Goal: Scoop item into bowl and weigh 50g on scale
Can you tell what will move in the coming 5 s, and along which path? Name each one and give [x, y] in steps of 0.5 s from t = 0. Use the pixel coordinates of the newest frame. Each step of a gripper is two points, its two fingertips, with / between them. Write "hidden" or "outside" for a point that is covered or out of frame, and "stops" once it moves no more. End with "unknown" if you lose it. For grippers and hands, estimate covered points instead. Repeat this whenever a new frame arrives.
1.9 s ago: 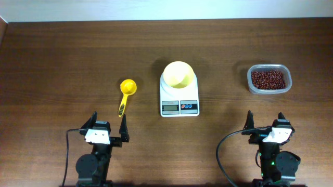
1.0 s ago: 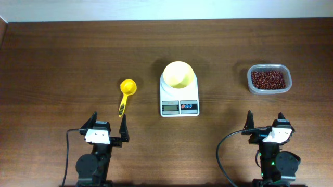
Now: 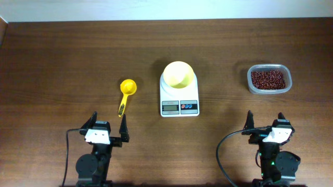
yellow measuring scoop: [126, 94] [126, 94] [126, 94] [126, 94] [126, 94] [126, 94] [126, 93] [124, 93] [123, 92] [117, 64] [113, 63]
robot's left gripper: [97, 113]/[124, 115] [97, 113]/[124, 115] [97, 113]/[124, 115] [92, 111]/[121, 112] [87, 75]/[117, 77] [104, 83]/[128, 84] [106, 84]/[129, 85] [108, 86]/[129, 87] [119, 86]/[120, 86] [114, 70]/[114, 70] [98, 66]/[98, 66]

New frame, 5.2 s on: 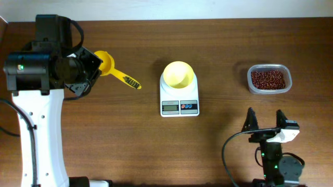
yellow measuring scoop: [113, 69] [120, 65] [145, 55] [182, 58] [191, 61] [194, 62] [196, 64] [208, 61] [226, 53] [245, 50] [258, 52]
robot's left gripper: [99, 74]/[99, 74] [99, 73]/[99, 73] [131, 63]/[131, 63] [170, 65]/[170, 65] [180, 70]/[180, 70] [182, 70]/[182, 70] [184, 72]/[185, 68] [134, 74]/[154, 51] [155, 80]/[155, 80] [178, 100]/[178, 100] [180, 103]/[180, 103]
robot's right gripper: [251, 108]/[278, 110] [232, 74]/[251, 71] [200, 69]/[203, 70] [196, 63]/[201, 67] [199, 61]/[202, 62] [199, 62]/[202, 64] [200, 64]/[200, 64] [207, 62]/[207, 62] [232, 49]/[232, 49] [242, 52]/[242, 52] [260, 54]/[260, 54]

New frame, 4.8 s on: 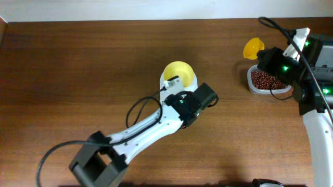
yellow measuring scoop: [258, 51] [259, 52] [259, 54] [259, 56] [260, 56] [259, 57] [259, 58] [259, 59] stops
robot's left gripper: [179, 102]/[179, 102] [179, 103]/[179, 103] [183, 108]/[183, 108] [183, 106]/[183, 106] [182, 106]/[182, 106] [183, 105]/[183, 105] [182, 105]/[182, 105] [182, 105]/[182, 105] [182, 105]/[182, 105] [180, 106]/[180, 106] [176, 103]/[176, 103]
robot's right gripper: [259, 53]/[259, 53] [260, 54]/[260, 54] [259, 56]/[259, 56] [259, 57]/[259, 57] [260, 58]/[260, 58] [260, 59]/[260, 59] [260, 60]/[260, 60] stops

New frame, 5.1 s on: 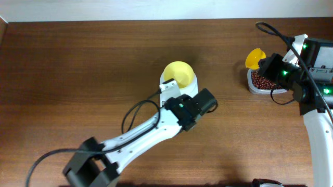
yellow measuring scoop: [260, 61] [263, 63] [266, 65] [267, 66] [267, 67] [268, 68] [273, 67] [276, 66] [293, 69] hidden [276, 81]
robot's left gripper: [171, 104]/[171, 104] [126, 92]/[126, 92] [126, 94]/[126, 94] [152, 106]/[152, 106] [153, 107]/[153, 107] [144, 100]/[164, 117] [146, 97]/[167, 116] [148, 100]/[168, 121] [148, 102]/[170, 119] stops
robot's right gripper: [260, 62]/[260, 62] [263, 65]/[263, 65] [264, 66]/[264, 66] [267, 67]/[267, 68] [268, 68]/[268, 68] [268, 68]/[268, 68] [274, 67]/[274, 67] [275, 67]/[275, 67] [293, 70]/[293, 70] [282, 71]/[283, 71] [276, 80]/[276, 80]

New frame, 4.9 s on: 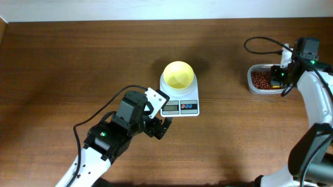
yellow measuring scoop: [277, 81] [271, 82] [272, 83] [273, 83] [276, 79] [277, 71] [253, 69] [213, 70] [199, 70] [193, 68] [188, 67]
robot's right gripper: [278, 78]/[278, 78] [264, 83]/[264, 83] [272, 84]/[272, 85] [271, 85]/[271, 85] [282, 81]/[282, 81] [284, 75]/[284, 75] [259, 69]/[259, 69] [219, 71]/[219, 71] [200, 74]/[200, 74] [198, 69]/[198, 69] [193, 68]/[193, 68]

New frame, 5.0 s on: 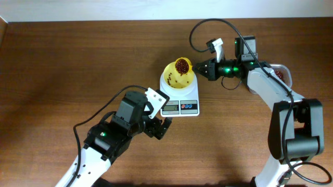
yellow measuring scoop: [188, 66] [186, 67] [183, 68] [197, 66] [244, 63] [270, 68] [273, 80] [266, 82] [263, 79] [269, 79] [276, 77]
robot's right gripper: [193, 68]/[193, 68] [190, 69]/[190, 69] [188, 70]/[188, 70] [190, 64]/[190, 64] [243, 51]/[243, 51] [283, 72]/[283, 72] [277, 83]/[277, 83] [265, 84]/[265, 84] [260, 79]/[260, 79] [270, 80]/[270, 80] [282, 79]/[282, 79]

